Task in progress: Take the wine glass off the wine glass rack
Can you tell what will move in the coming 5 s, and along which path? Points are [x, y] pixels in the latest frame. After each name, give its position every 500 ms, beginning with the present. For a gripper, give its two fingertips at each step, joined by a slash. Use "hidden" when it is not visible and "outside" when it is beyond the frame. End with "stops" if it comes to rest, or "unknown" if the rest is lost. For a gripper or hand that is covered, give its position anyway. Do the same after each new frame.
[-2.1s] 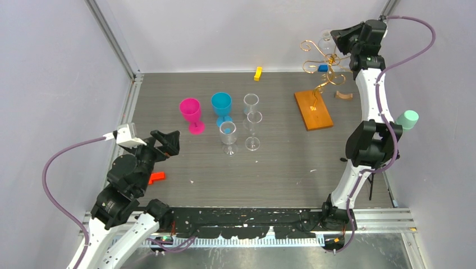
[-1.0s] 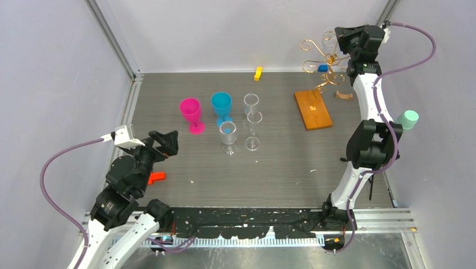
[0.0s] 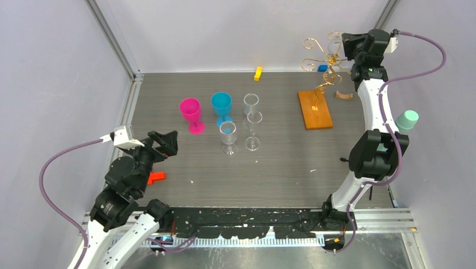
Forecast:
clear short-stemmed wine glass: [335, 45] [327, 43] [320, 40] [312, 37] [296, 30] [274, 32] [255, 55] [251, 83] [244, 95] [238, 97] [235, 99]
robot's left gripper: [154, 136]/[175, 130] [154, 136]/[175, 130] [154, 136]/[175, 130] [154, 136]/[175, 130] [154, 136]/[176, 130] [161, 134]/[183, 130] [203, 127]/[217, 123] [226, 110]/[228, 106] [231, 104]/[226, 99] [229, 102]/[224, 99] [229, 101]/[228, 100]
robot's right gripper: [343, 36]/[343, 37] [336, 36]/[336, 38] [328, 35]/[328, 36] [317, 30]/[317, 31] [307, 17]/[307, 18] [276, 21]/[276, 22] [268, 41]/[268, 42] [269, 70]/[268, 71] [263, 79]/[262, 80] [257, 82]/[256, 83] [253, 86]/[252, 87]

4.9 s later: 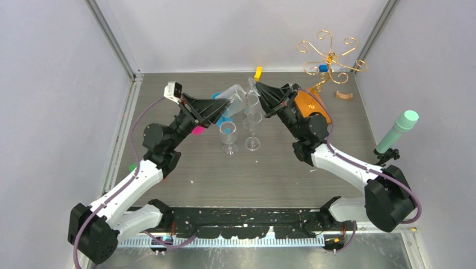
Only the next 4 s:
clear short-stemmed wine glass: [236, 99] [230, 104] [210, 121] [191, 138] [199, 144] stops
robot's left gripper: [229, 101]/[226, 99] [227, 104]/[227, 104] [189, 110]/[191, 110] [191, 138]/[193, 138] [206, 144]/[208, 145] [206, 144]/[208, 144] [194, 133]/[216, 135] [170, 120]/[196, 122] [131, 140]/[159, 139]
robot's right gripper: [255, 84]/[254, 85] [256, 83]/[246, 92] [250, 90]/[243, 106] [254, 104]/[262, 116] [269, 110]/[280, 121] [271, 113]/[283, 124] [274, 118]/[287, 128] [288, 118]/[305, 127] [350, 125]/[368, 135]

